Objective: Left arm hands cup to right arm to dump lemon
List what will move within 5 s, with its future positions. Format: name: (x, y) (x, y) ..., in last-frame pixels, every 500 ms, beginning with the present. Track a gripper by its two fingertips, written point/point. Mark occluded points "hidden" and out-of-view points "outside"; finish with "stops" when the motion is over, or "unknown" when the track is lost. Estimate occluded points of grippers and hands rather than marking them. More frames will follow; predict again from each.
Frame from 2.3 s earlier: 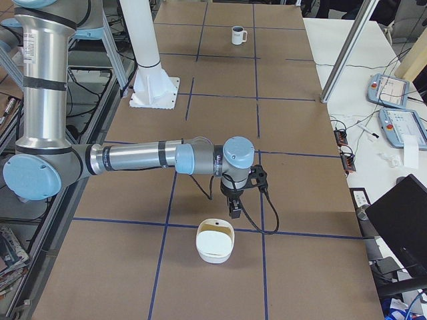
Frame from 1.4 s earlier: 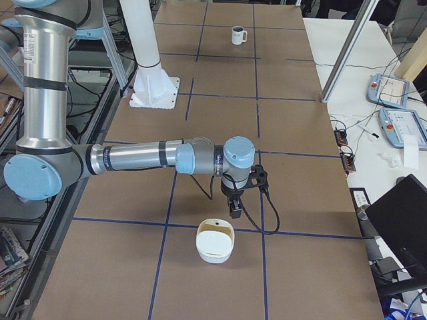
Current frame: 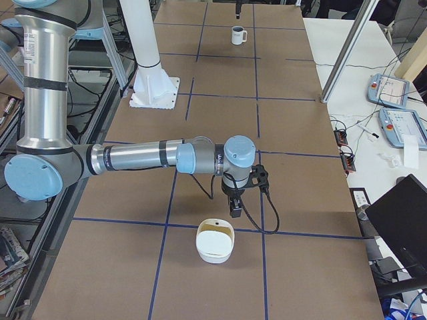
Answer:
white mug: (238, 35) (238, 35) (238, 35) (240, 35) (243, 35) (246, 35) (246, 45) (246, 52) (247, 57) (247, 61) (246, 63)
robot's left gripper: (239, 16)/(237, 21) (237, 24)/(236, 30) (236, 27)/(236, 32) (237, 32)/(237, 32) (238, 30)/(238, 30) (244, 31)/(244, 31) (245, 39)/(245, 39) (240, 49)/(240, 50) (237, 55)/(237, 55) (240, 58)/(240, 59) (240, 59)/(240, 59)
robot's right gripper: (228, 191)/(233, 213) (228, 191)/(233, 213) (228, 191)/(233, 214) (228, 192)/(233, 214) (229, 190)/(234, 213) (232, 178)/(239, 199) (241, 158)/(253, 176) (247, 132)/(261, 144) (250, 113)/(264, 123) (247, 90)/(260, 98) (240, 74)/(251, 81)

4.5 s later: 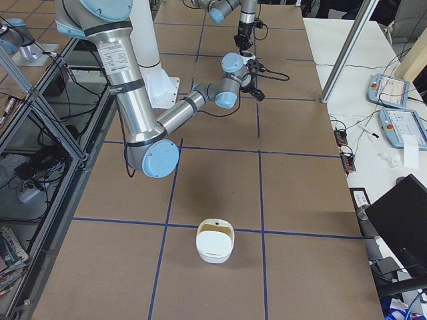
white mug: (248, 61) (246, 63) (244, 64) (242, 65) (239, 67) (236, 69) stops
robot's left gripper: (239, 58)/(240, 58) (240, 59)/(241, 59) (238, 60)/(239, 60) (235, 61)/(235, 61) (231, 63)/(232, 63) (230, 63)/(231, 63) (230, 63)/(230, 63) (228, 62)/(231, 63) (225, 53)/(235, 58) (226, 52)/(236, 57) (227, 50)/(237, 54)
robot's right gripper: (247, 92)/(260, 100) (240, 75)/(252, 82) (231, 68)/(242, 76) stops

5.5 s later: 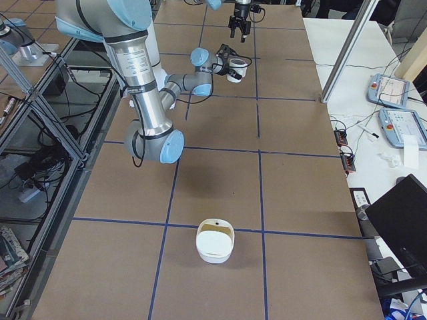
white mug: (236, 71) (244, 78) (255, 90) (247, 111) (241, 134) (237, 160) (233, 180) (228, 191) (222, 198) stops
yellow-green lemon: hidden hidden hidden hidden hidden (235, 164) (232, 179) hidden hidden hidden hidden
robot's left gripper: (231, 41)/(241, 45) (229, 40)/(235, 46) (230, 40)/(232, 47) stops
robot's right gripper: (231, 71)/(241, 77) (239, 78)/(248, 85) (249, 89)/(256, 99) (243, 107)/(248, 121) (236, 129)/(240, 145) (236, 152)/(238, 171) (234, 168)/(235, 188) (224, 184)/(224, 203) (223, 186)/(222, 203) (225, 185)/(223, 197) (227, 185)/(224, 191)

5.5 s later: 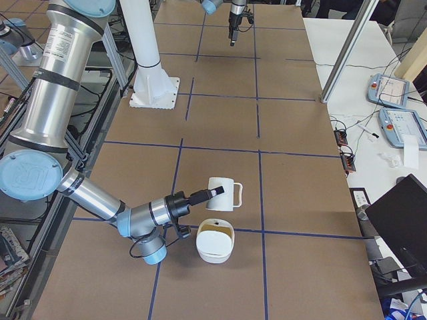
white mug: (222, 194) (221, 195) (220, 196) (220, 196) (219, 197) (218, 197) (217, 198) (217, 198) (217, 197) (219, 194) (238, 174)
robot's right gripper: (225, 189)/(222, 188) (224, 191)/(221, 187) (222, 193)/(220, 187) (222, 193)/(219, 186) (221, 196)/(218, 186) (221, 197)/(218, 186) (221, 197)/(218, 186) (220, 193)/(217, 191) (220, 187)/(219, 197) (218, 181)/(219, 199) (231, 160)/(234, 182)

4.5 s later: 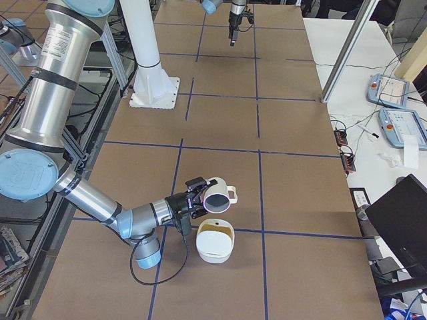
white mug: (218, 196) (237, 175) (256, 155) (276, 143) (278, 127) (269, 108) (259, 92) (252, 80) (248, 78) (245, 75) (244, 73)
robot's left gripper: (229, 41)/(231, 48) (229, 41)/(231, 48) (229, 41)/(231, 48) (229, 42)/(231, 49) (229, 41)/(231, 48) (229, 42)/(230, 49) (231, 45)/(234, 51) (235, 50)/(241, 56) (238, 54)/(245, 61) (237, 57)/(243, 64) (235, 61)/(241, 67)
robot's right gripper: (218, 182)/(219, 199) (230, 162)/(232, 183) (253, 145)/(256, 167) (270, 137)/(277, 157) (269, 124)/(279, 139) (258, 103)/(267, 114) (250, 88)/(257, 96) (248, 78)/(255, 85) (243, 77)/(250, 83) (240, 75)/(247, 81) (240, 72)/(247, 79)

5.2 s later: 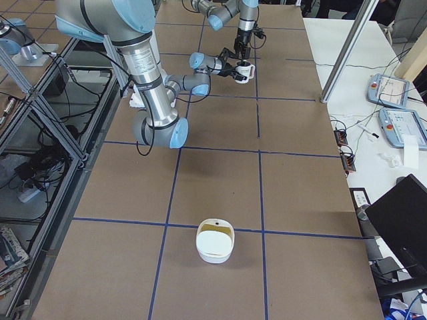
white mug: (244, 73) (242, 73) (241, 73) (241, 73) (241, 73) (242, 73) (244, 72) (246, 72) (248, 66) (248, 54) (249, 45)
robot's left gripper: (236, 62)/(241, 68) (235, 62)/(241, 68) (236, 63)/(241, 68) (237, 66)/(239, 68) (237, 67)/(238, 68) (237, 67)/(238, 68) (238, 67)/(238, 68) (240, 68)/(240, 68) (247, 65)/(247, 65) (249, 55)/(249, 56) (243, 37)/(244, 38)

